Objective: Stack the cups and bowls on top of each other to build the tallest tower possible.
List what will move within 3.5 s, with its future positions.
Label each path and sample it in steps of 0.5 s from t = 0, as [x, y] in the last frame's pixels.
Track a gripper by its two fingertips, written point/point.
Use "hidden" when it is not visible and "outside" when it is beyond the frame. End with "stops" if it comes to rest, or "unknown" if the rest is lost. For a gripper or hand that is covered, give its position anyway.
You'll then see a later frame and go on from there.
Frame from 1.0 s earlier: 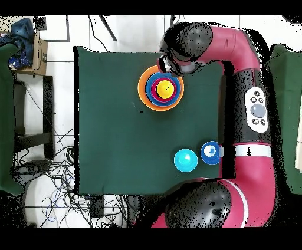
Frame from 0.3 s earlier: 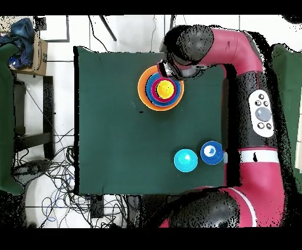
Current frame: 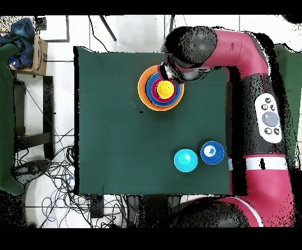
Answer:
gripper: [168, 77]/[178, 74] [168, 78]/[179, 74] [164, 88]/[174, 84] [158, 92]/[168, 88] [155, 97]/[165, 92] [155, 101]/[164, 96] [158, 105]/[168, 100] [164, 106]/[174, 101]

